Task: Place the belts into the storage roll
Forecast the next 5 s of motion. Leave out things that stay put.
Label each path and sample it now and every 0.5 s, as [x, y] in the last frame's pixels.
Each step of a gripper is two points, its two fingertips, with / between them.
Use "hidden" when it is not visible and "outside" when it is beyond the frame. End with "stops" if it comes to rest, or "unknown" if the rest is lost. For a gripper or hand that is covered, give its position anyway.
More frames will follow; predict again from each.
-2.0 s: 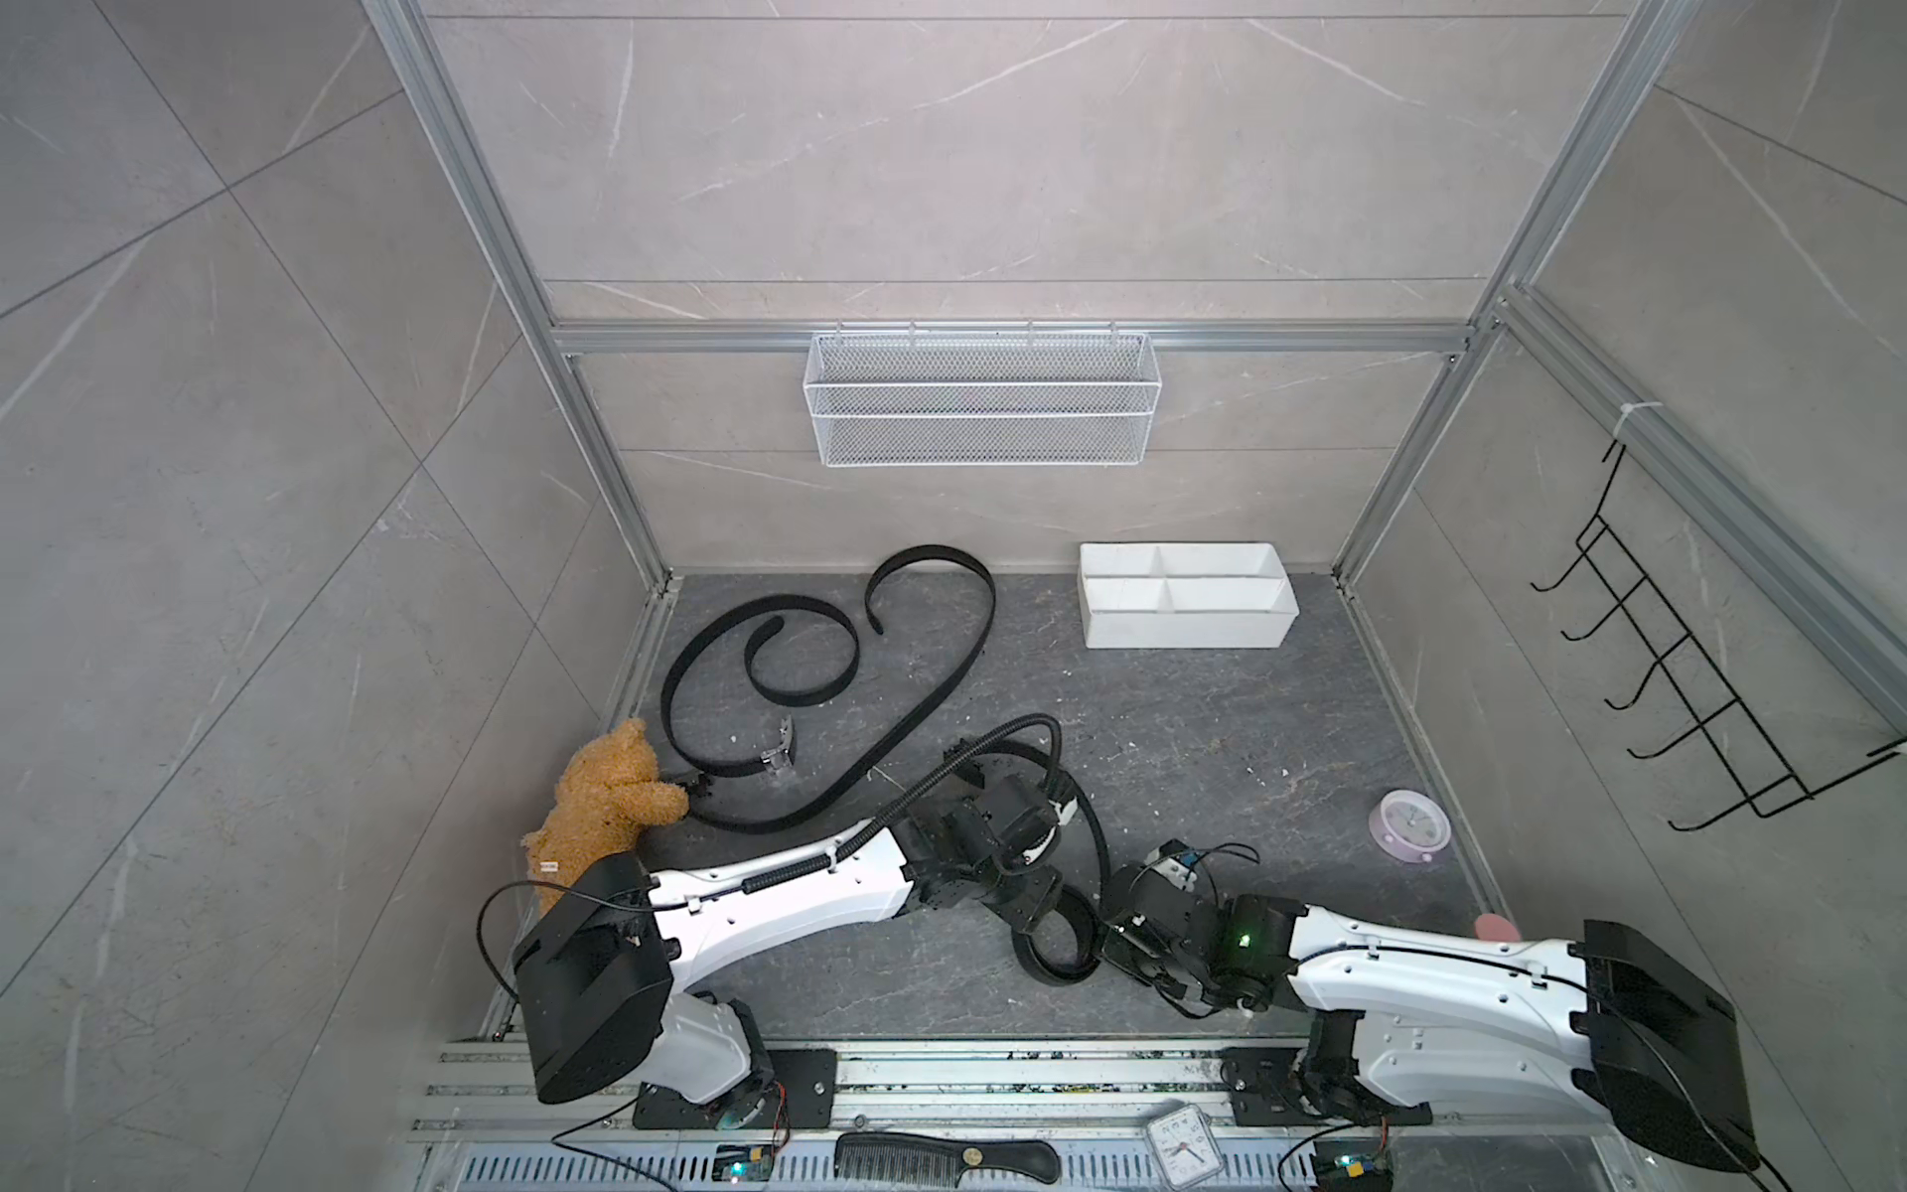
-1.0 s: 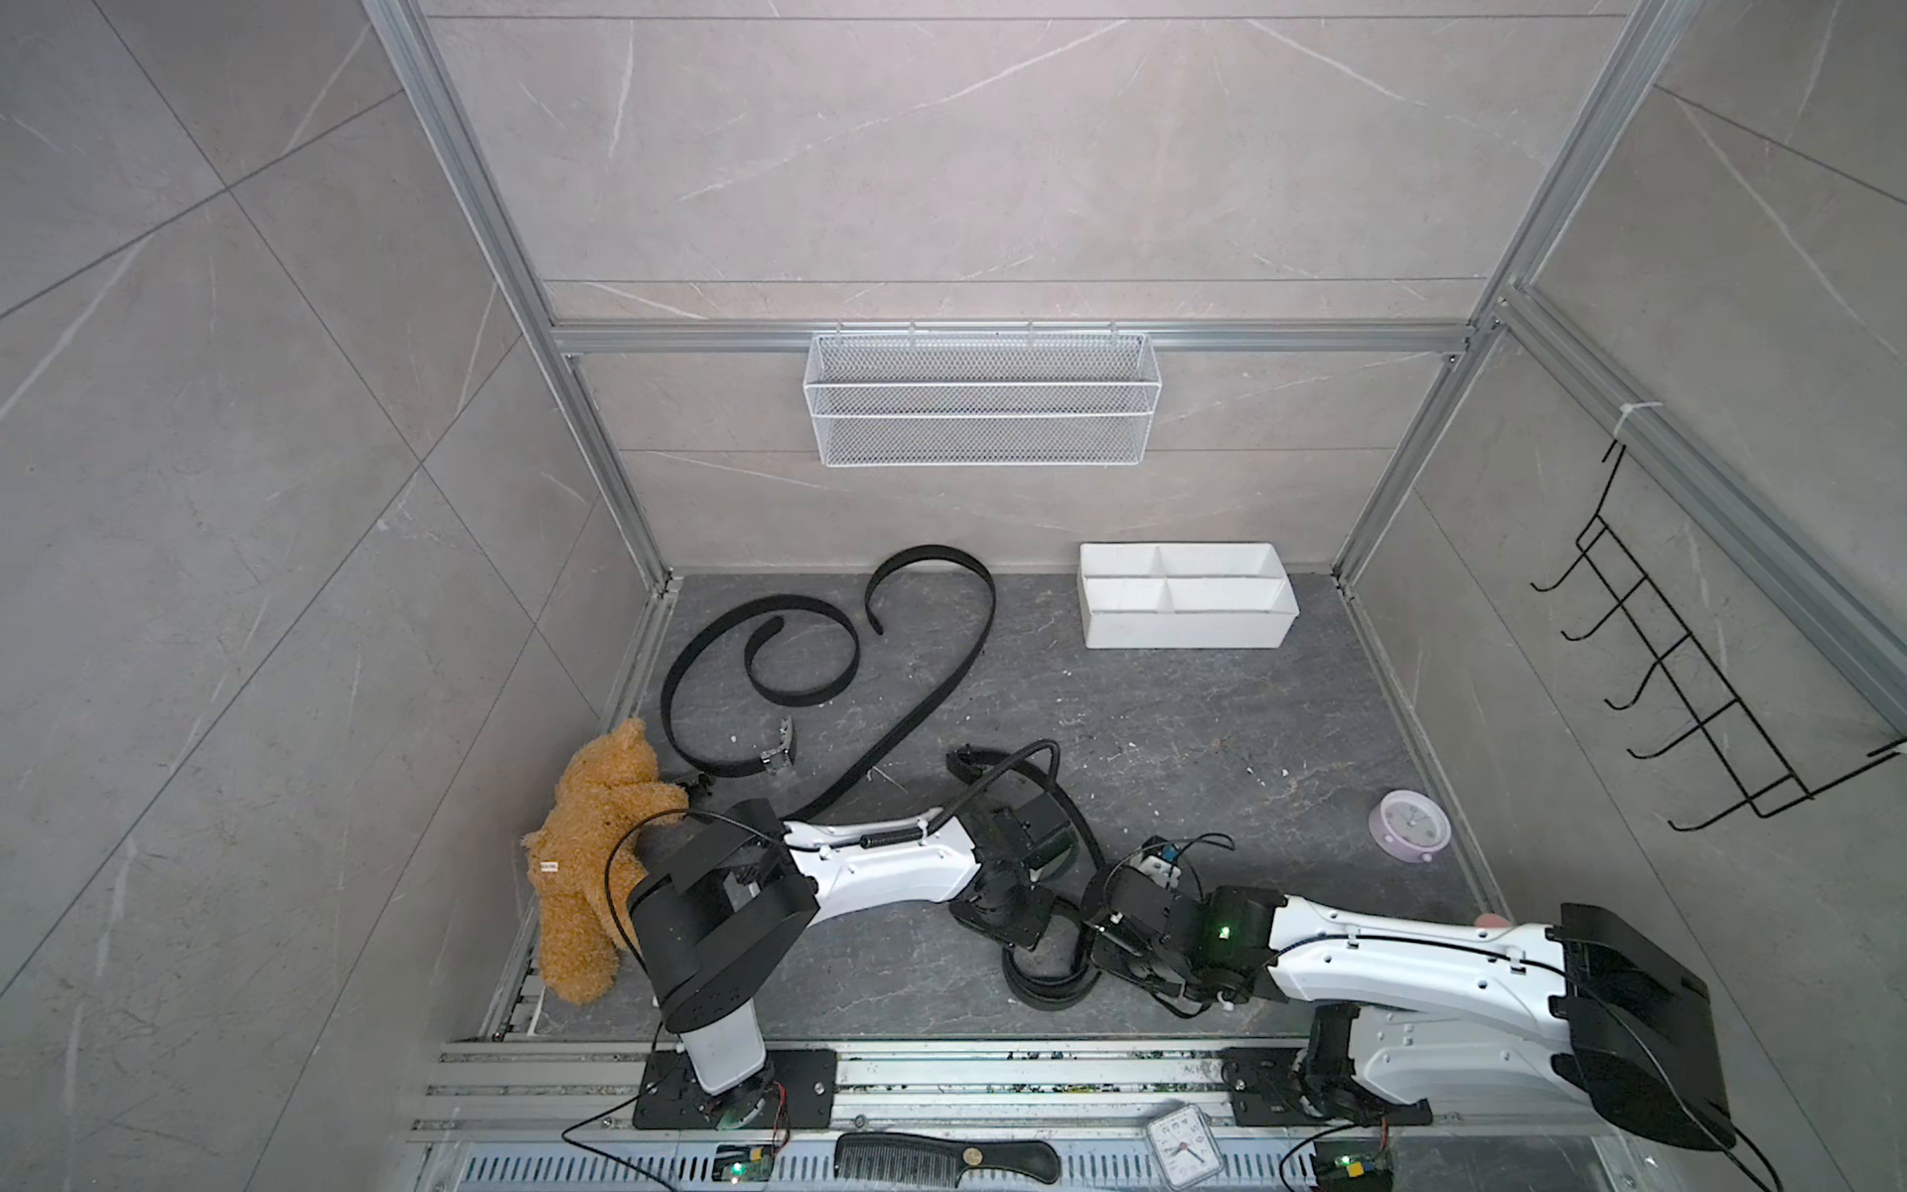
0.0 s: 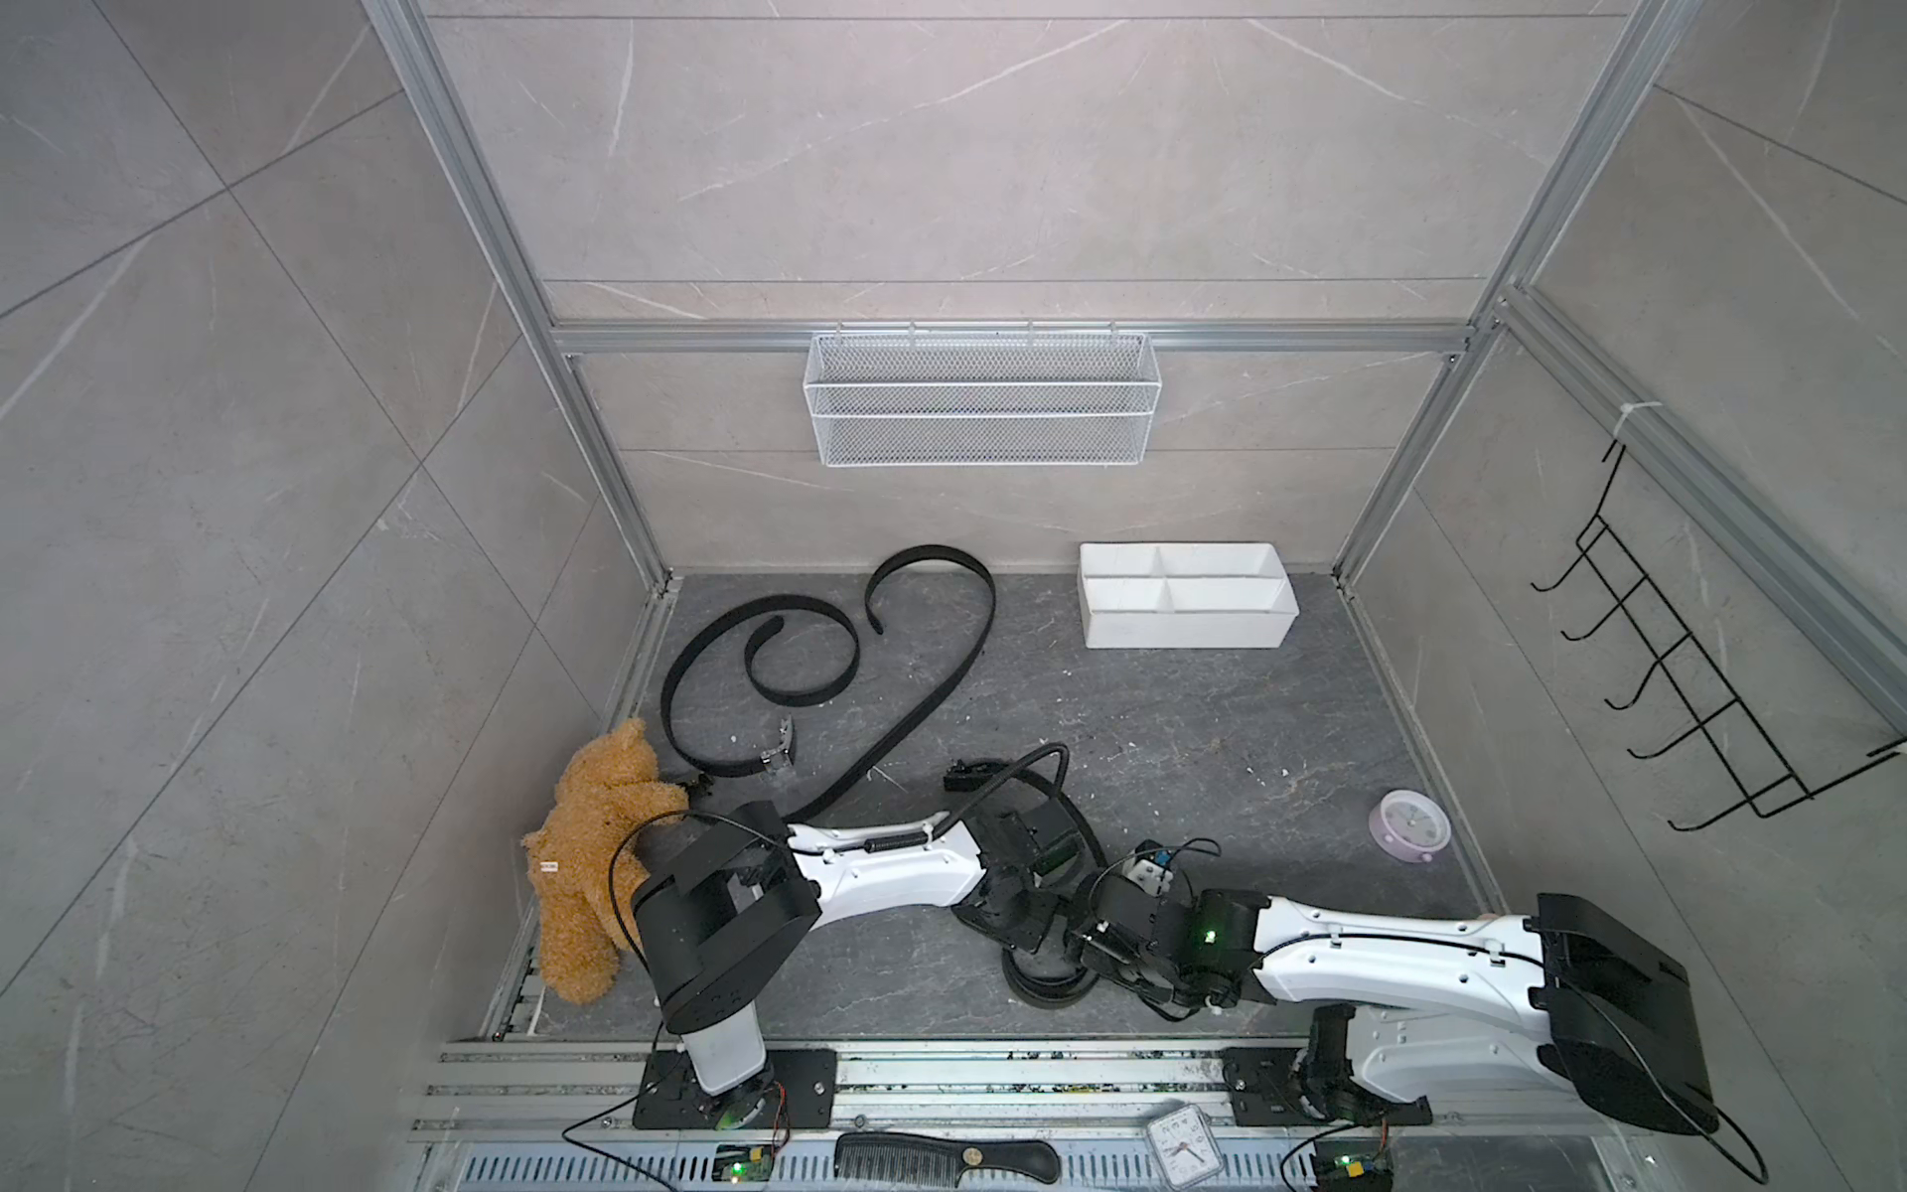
coiled black belt: [1043, 903] [1046, 903] [1050, 903] [1057, 902] [1065, 899] [1071, 893] [1075, 872] [1079, 855] stops
left gripper: [1019, 948]/[1046, 933] [1018, 914]/[1044, 898] [1017, 881]/[1041, 864] [1030, 826]/[1054, 806] [1050, 799]/[1071, 785] [1039, 778]/[1059, 766] [1018, 780]/[1035, 766] [1010, 780]/[1025, 765] [1043, 778]/[1058, 763] [1024, 787]/[1039, 774] [995, 828]/[1012, 823]
right gripper: [1061, 939]/[1079, 954] [1064, 936]/[1082, 951] [1068, 934]/[1086, 949] [1076, 931]/[1094, 946] [1090, 923]/[1108, 940] [1102, 914]/[1120, 931] [1116, 893]/[1135, 909] [1126, 876]/[1147, 891] [1127, 875]/[1148, 890] [1132, 864]/[1153, 879] [1131, 836]/[1151, 849]

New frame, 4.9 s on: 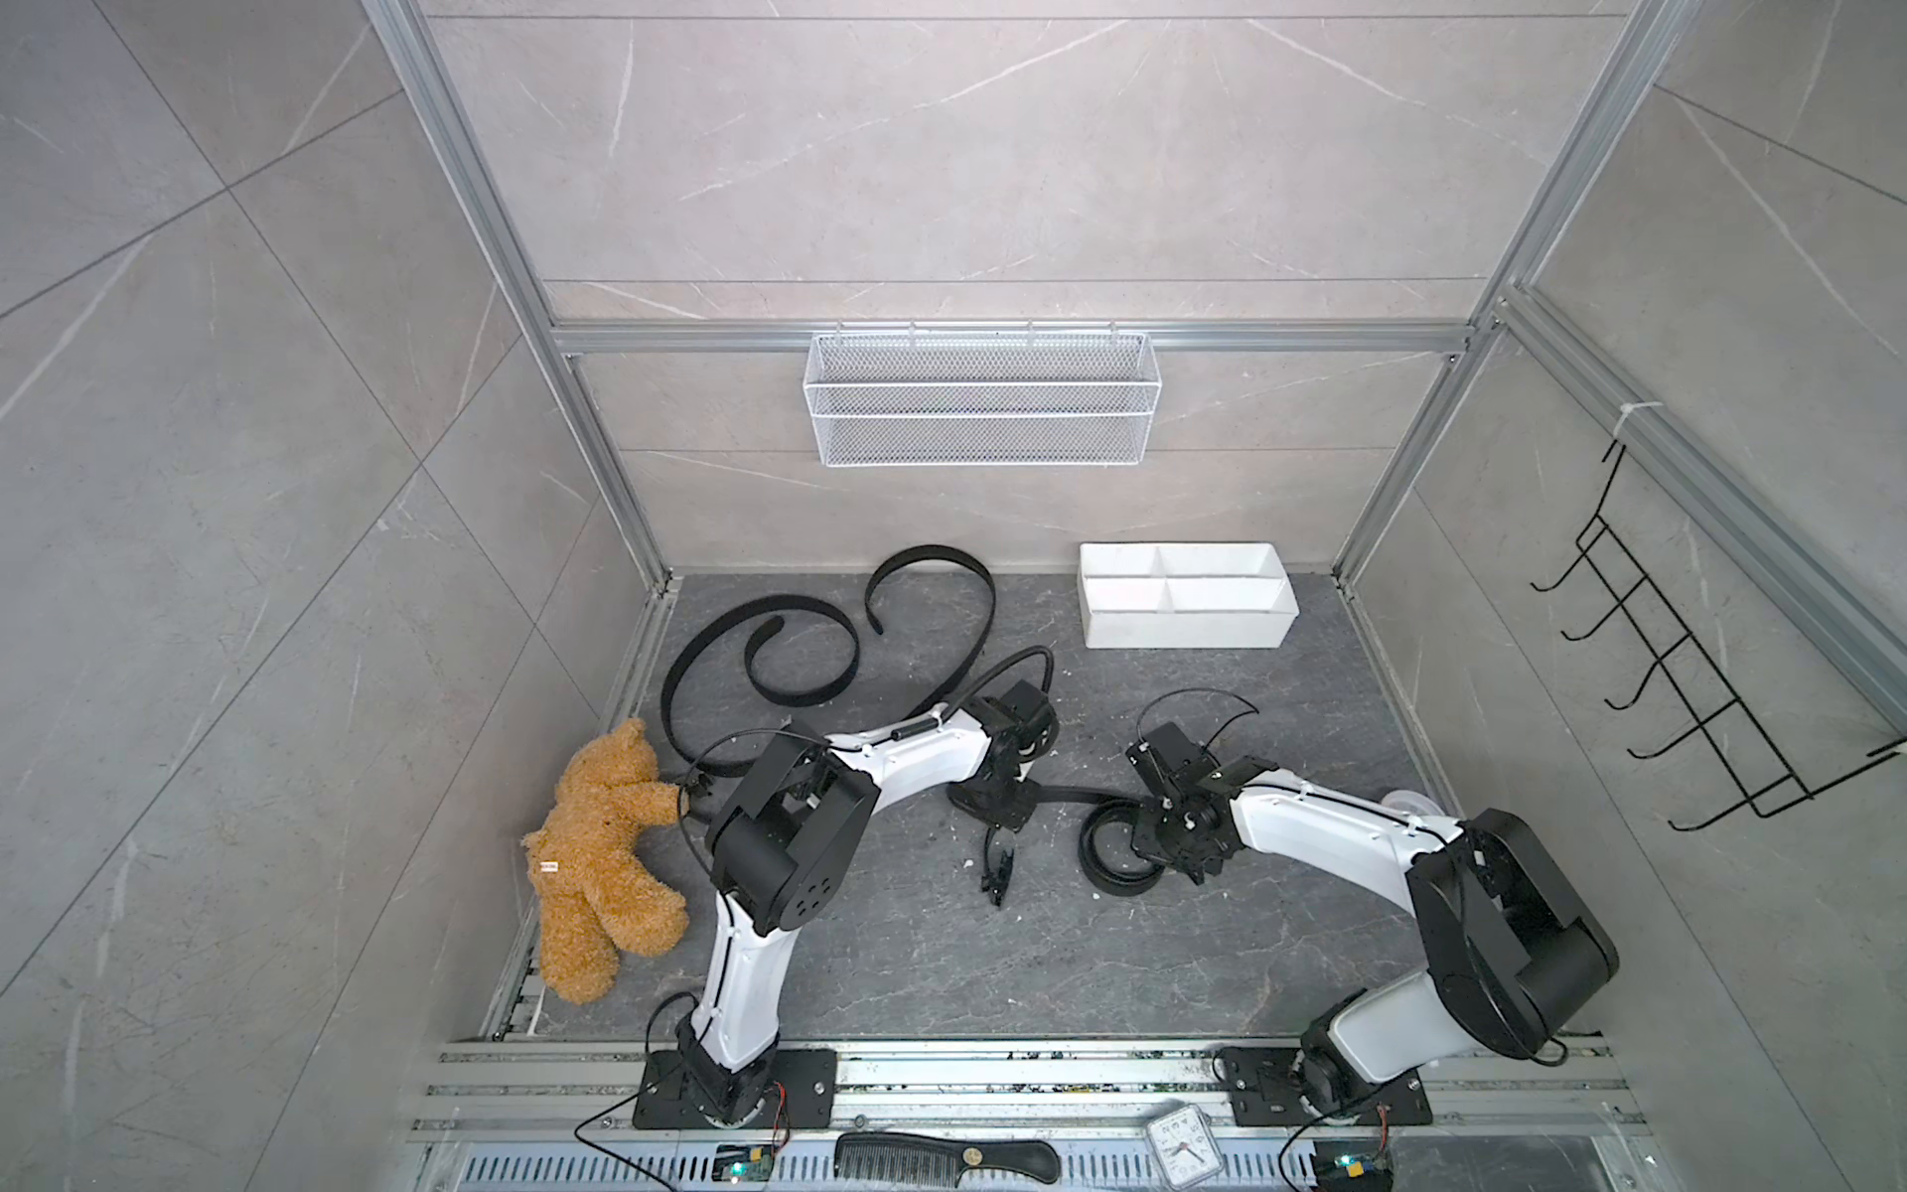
coiled black belt: [1085, 843] [1085, 849] [1088, 837] [1083, 822] [1086, 805] [1084, 781] [1082, 772] [1082, 772] [1080, 772] [1077, 775] [1068, 788]
left gripper: [995, 822]/[1013, 817] [992, 852]/[1010, 849] [1007, 870]/[1025, 867] [1003, 866]/[1021, 858] [1049, 870]/[1065, 857] [1059, 853]/[1072, 834] [1046, 748]/[1055, 721] [1056, 748]/[1065, 724] [1047, 750]/[1061, 733] [1039, 756]/[1057, 745] [1033, 779]/[1054, 770]
right gripper: [1132, 840]/[1153, 852] [1123, 819]/[1144, 834] [1120, 787]/[1141, 802] [1109, 760]/[1130, 775] [1108, 747]/[1128, 762] [1101, 741]/[1121, 756] [1093, 736]/[1114, 751] [1093, 736]/[1114, 751] [1108, 741]/[1123, 767] [1123, 766]/[1131, 800] [1105, 852]/[1123, 876]

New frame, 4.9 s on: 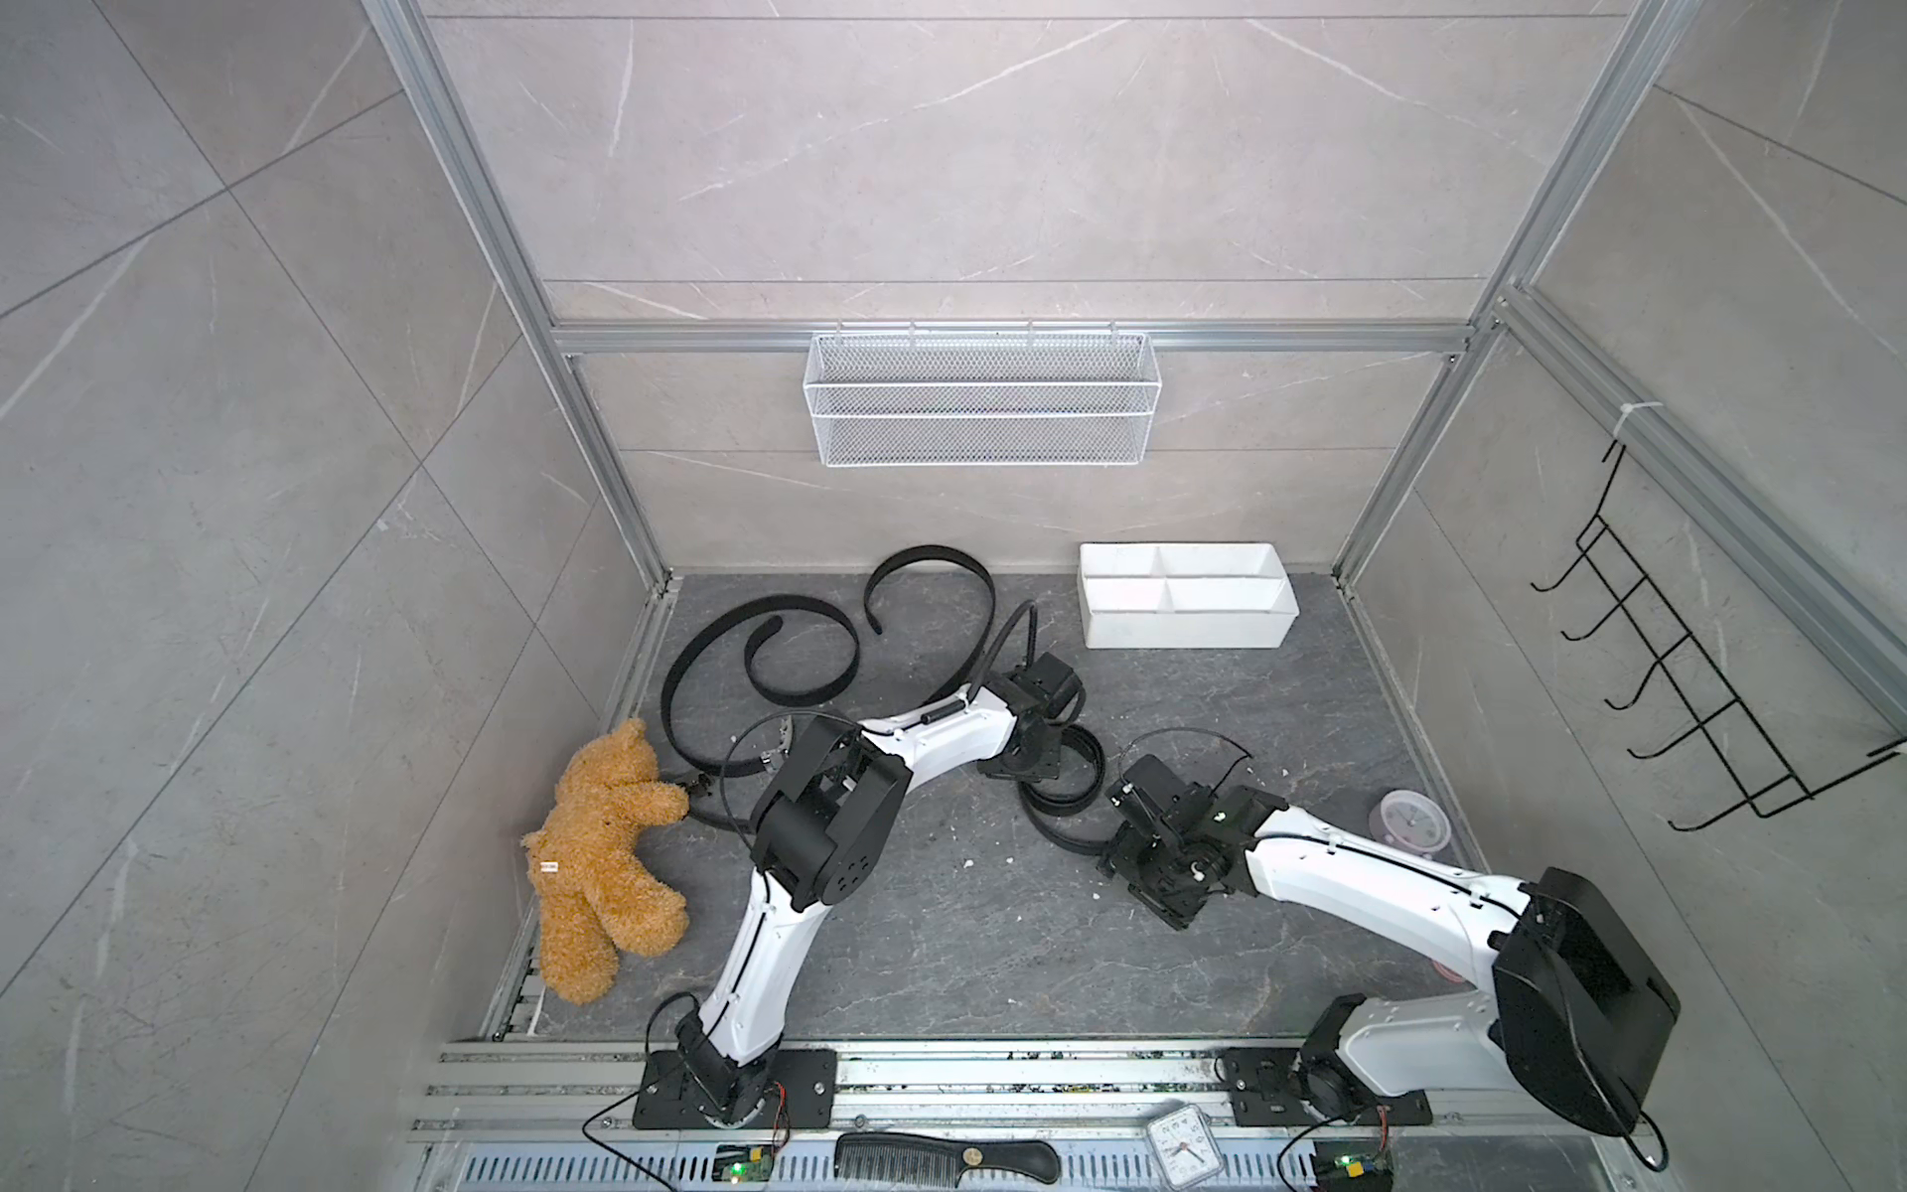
coiled black belt: [1070, 787] [1064, 793] [1058, 796] [1065, 799] [1072, 802] [1079, 805] [1082, 808] [1085, 808] [1081, 812] [1071, 830] [1064, 844]
left gripper: [1034, 778]/[1055, 769] [1028, 784]/[1049, 775] [1022, 787]/[1043, 778] [1025, 795]/[1046, 786] [1028, 803]/[1049, 794] [1031, 811]/[1052, 802] [1028, 812]/[1048, 803] [1025, 814]/[1046, 805] [1024, 819]/[1045, 812] [1023, 834]/[1044, 830] [1021, 846]/[1043, 844]
right gripper: [1109, 852]/[1126, 876] [1091, 849]/[1109, 873] [1076, 831]/[1093, 855] [1093, 829]/[1109, 852] [1109, 827]/[1125, 849] [1126, 825]/[1141, 846] [1143, 825]/[1158, 846] [1161, 822]/[1176, 843] [1159, 809]/[1176, 827] [1138, 791]/[1157, 803] [1128, 803]/[1147, 818]

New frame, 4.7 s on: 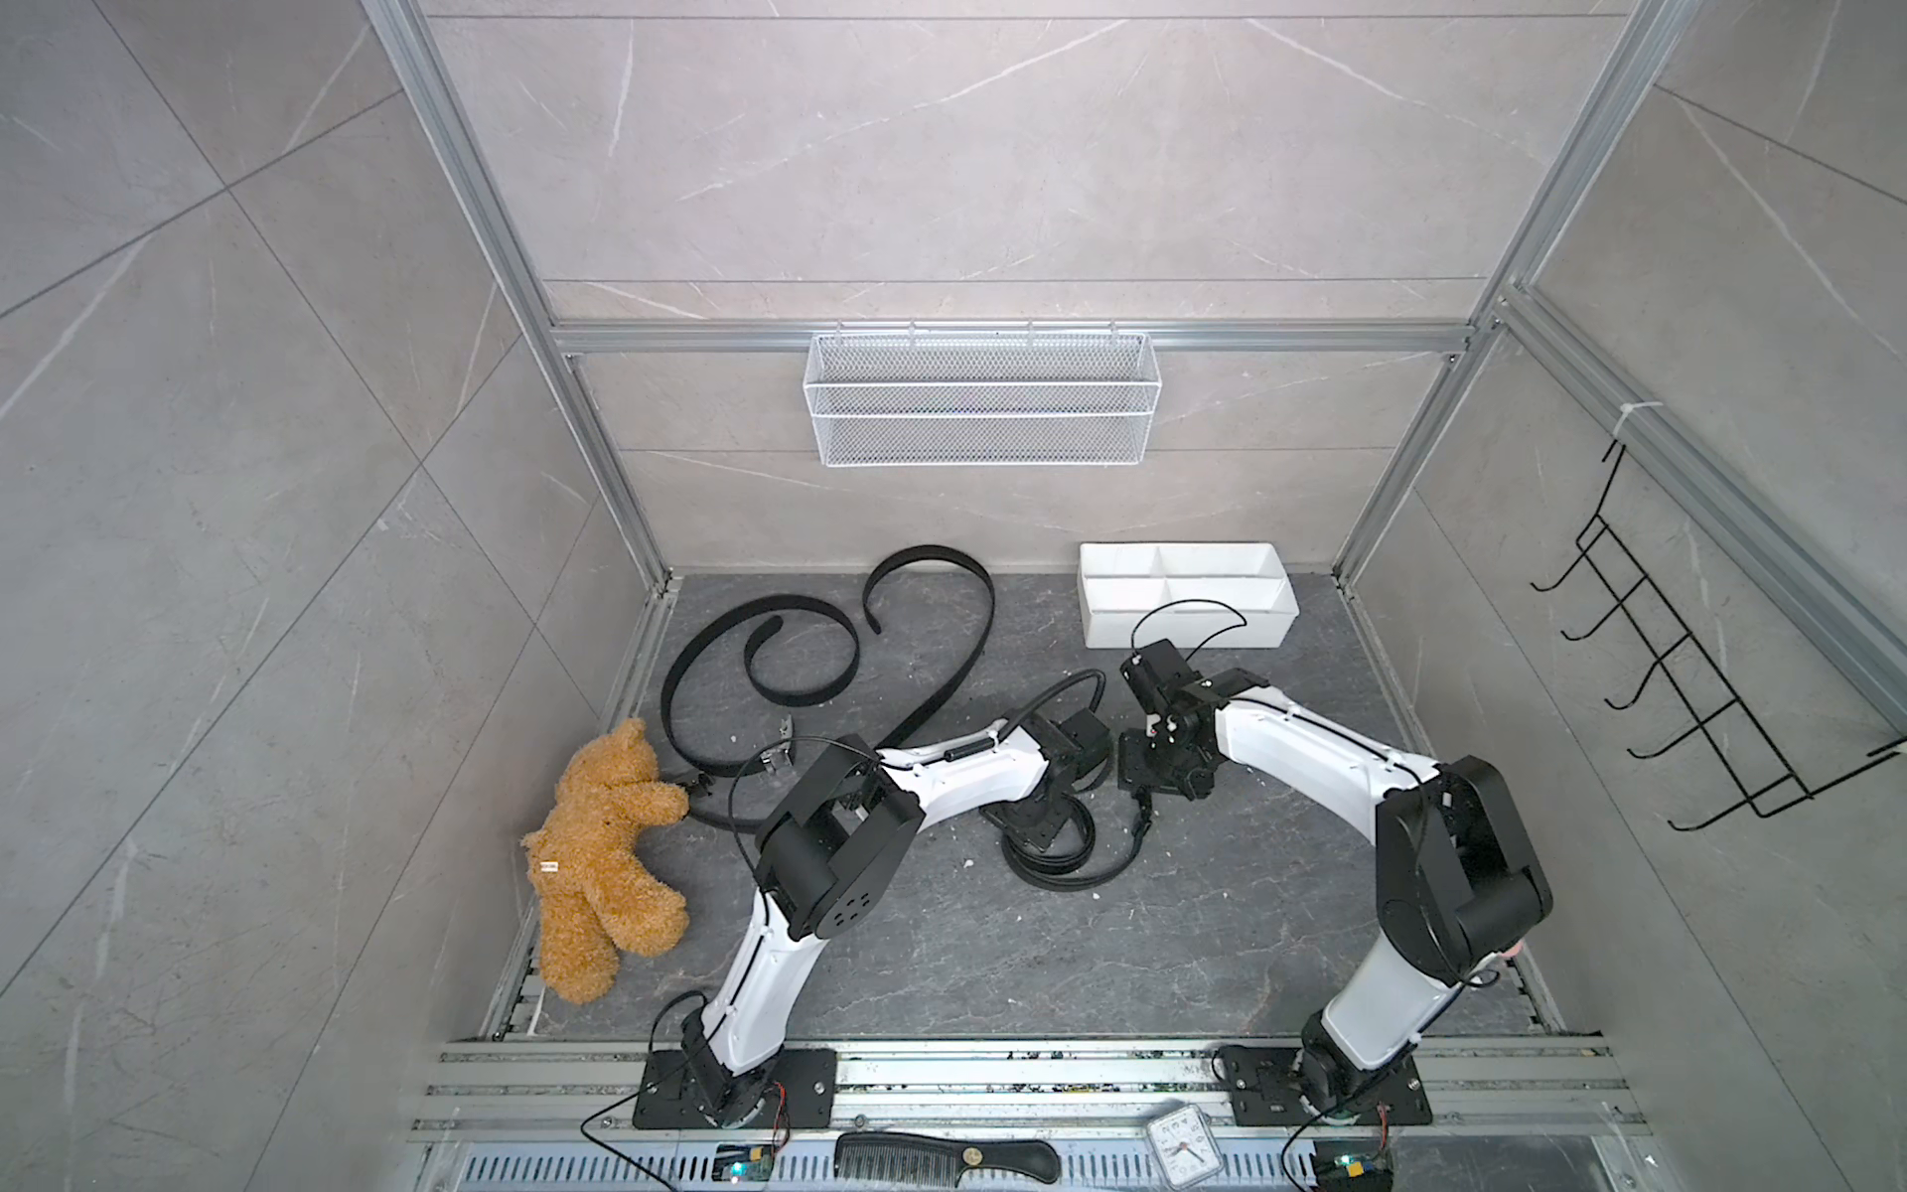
coiled black belt: [1067, 837] [1062, 848] [1058, 858] stops
right gripper: [1129, 784]/[1150, 793] [1128, 817]/[1146, 834] [1126, 849]/[1141, 876] [1122, 837]/[1137, 866] [1117, 825]/[1132, 855] [1112, 834]/[1122, 867] [1107, 842]/[1111, 880] [1083, 851]/[1103, 877] stops

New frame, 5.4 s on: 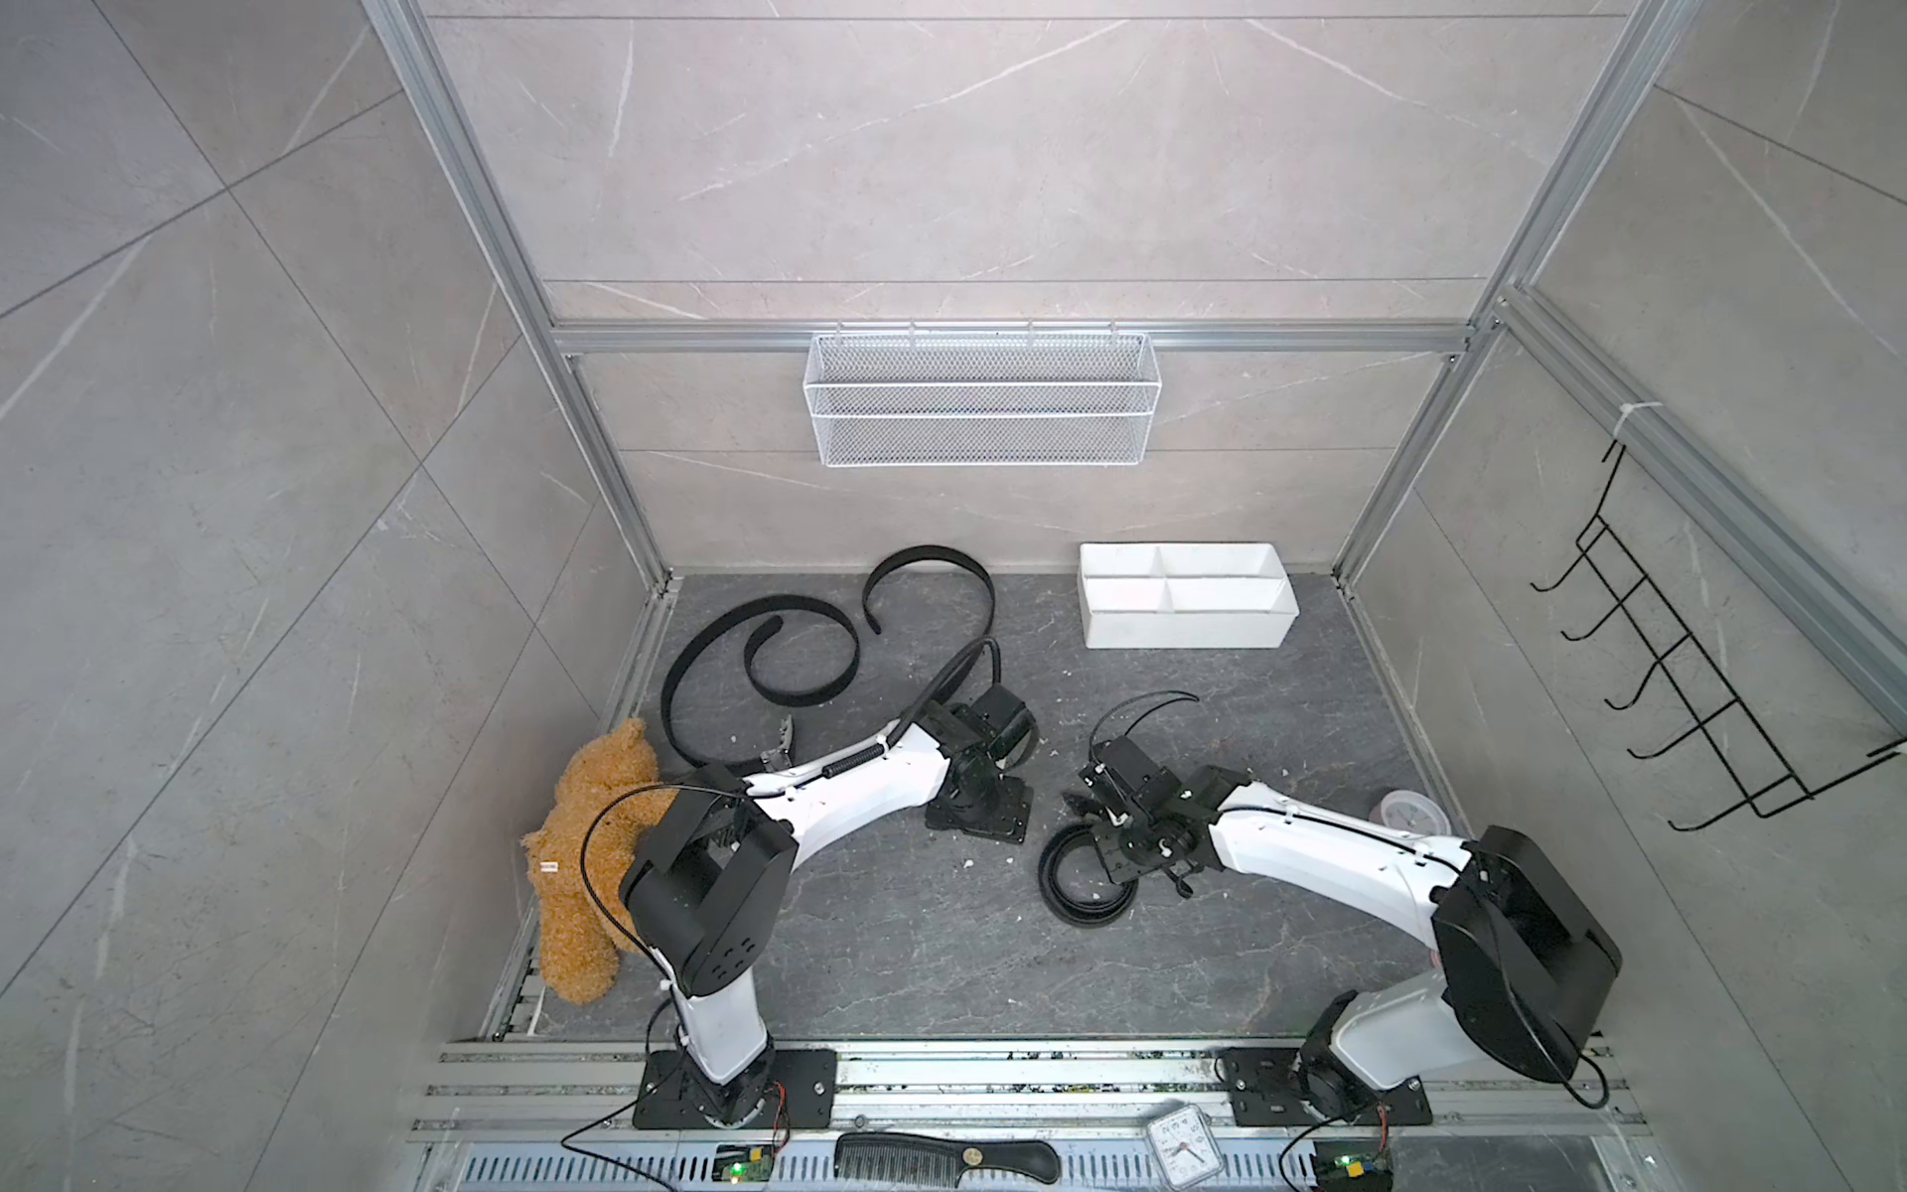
coiled black belt: [1088, 873] [1091, 870] [1085, 873] [1079, 873] [1068, 884] [1061, 887] [1055, 878] [1052, 886] [1035, 896] [1017, 880] [1042, 774]
left gripper: [998, 837]/[1025, 828] [1007, 849]/[1031, 819] [1043, 891]/[1070, 855] [1031, 873]/[1058, 843] [1020, 877]/[1045, 850] [1016, 881]/[1041, 854] [1013, 876]/[1040, 849] [1010, 886]/[1035, 861] [991, 889]/[1015, 865] [982, 881]/[1005, 857] [1035, 780]/[1055, 756]

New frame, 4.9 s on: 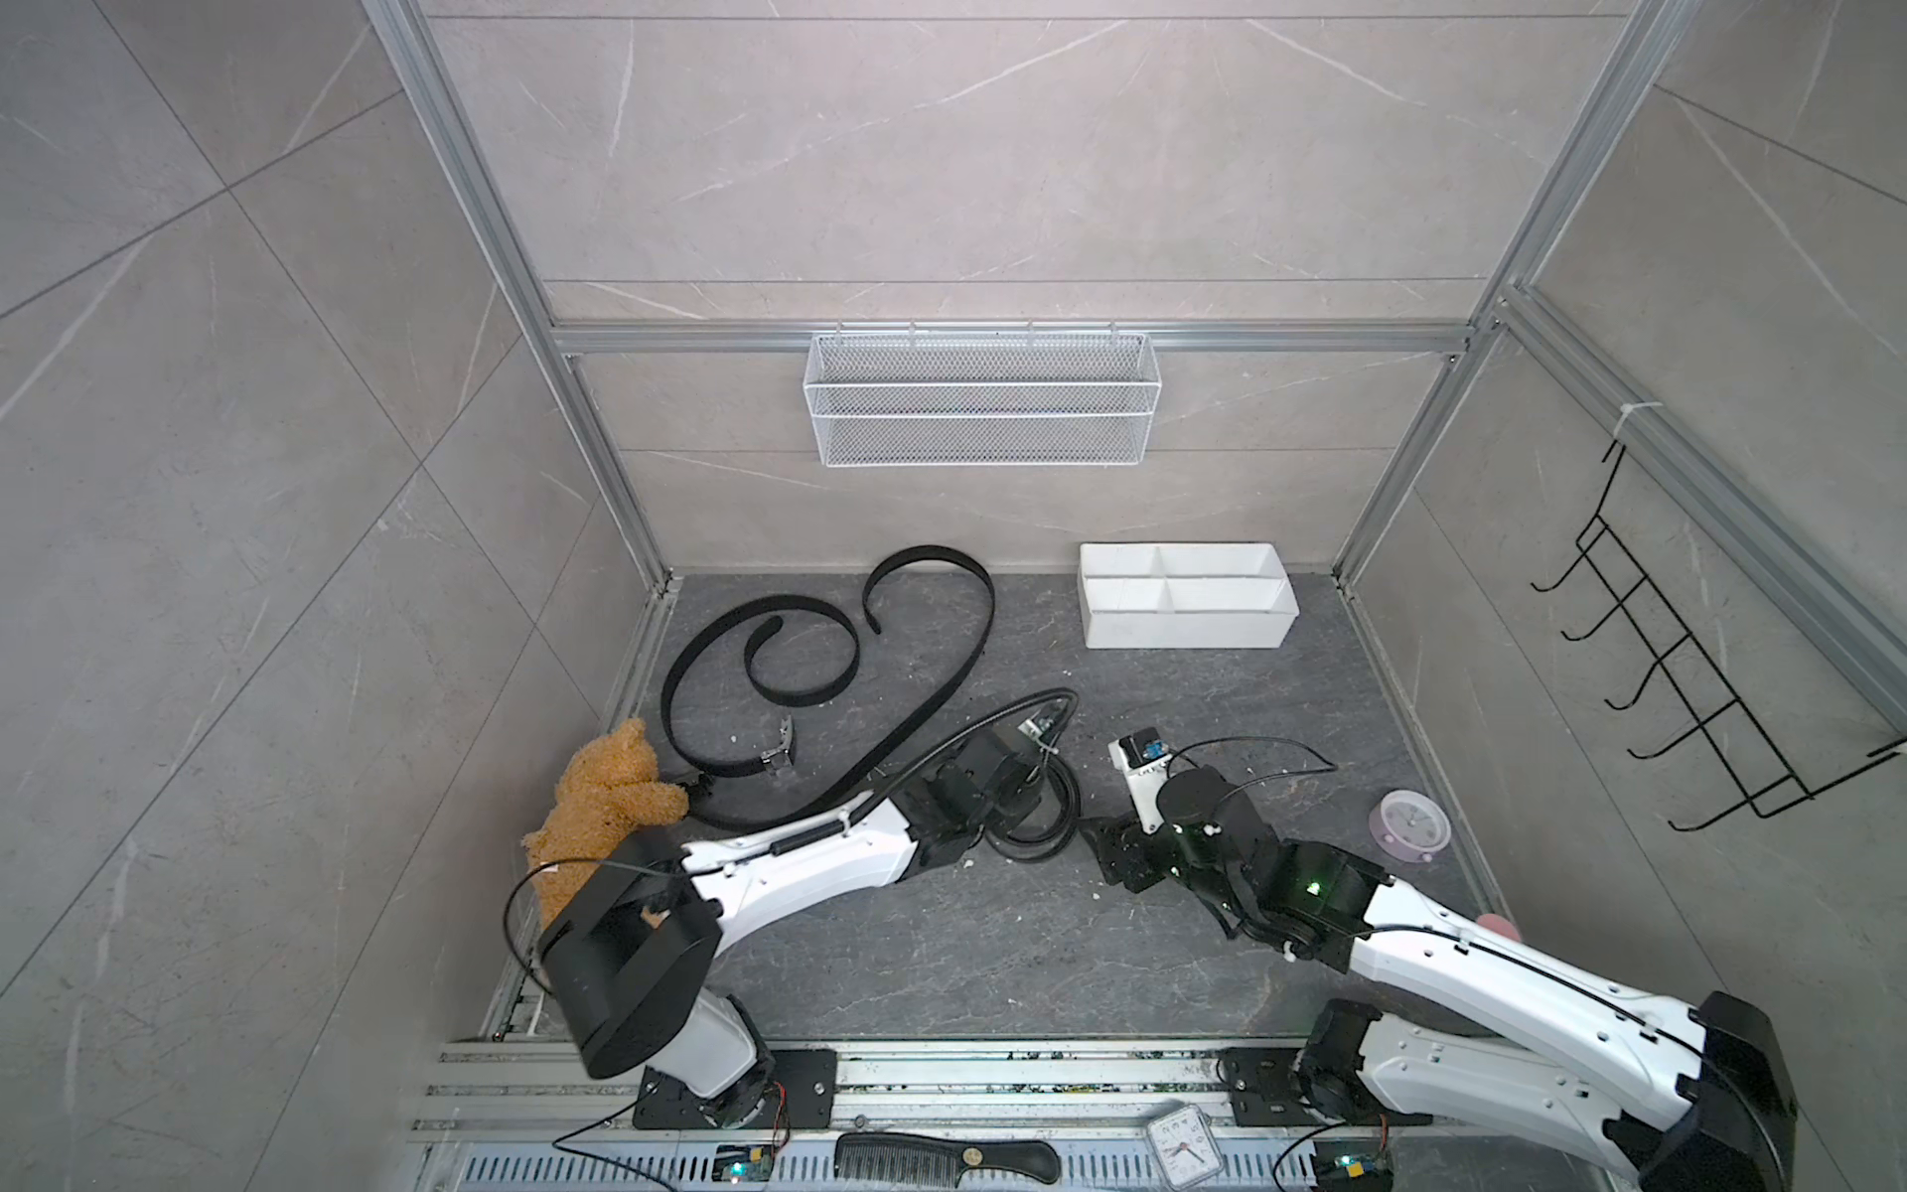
coiled black belt: [1028, 808] [1100, 641] [1123, 587] [1123, 572] [1141, 593] [1125, 608] [1109, 623] [1095, 641] stops
white divided storage box: [1186, 596] [1186, 596] [1186, 596] [1186, 596] [1192, 605] [1176, 617] [1160, 628] [1146, 638] stops
left gripper: [1019, 814]/[1040, 790] [1097, 647]/[1117, 623] [1120, 602]/[1139, 582] [1126, 593]/[1144, 575] [1141, 611]/[1153, 590] [1128, 626]/[1140, 604] [1116, 641]/[1128, 618] [1103, 659]/[1116, 635] stops
right gripper: [1085, 831]/[1109, 879] [1159, 849]/[1174, 900] [1170, 841]/[1183, 894] [1171, 831]/[1186, 888] [1171, 828]/[1186, 885] [1177, 824]/[1192, 882] stops

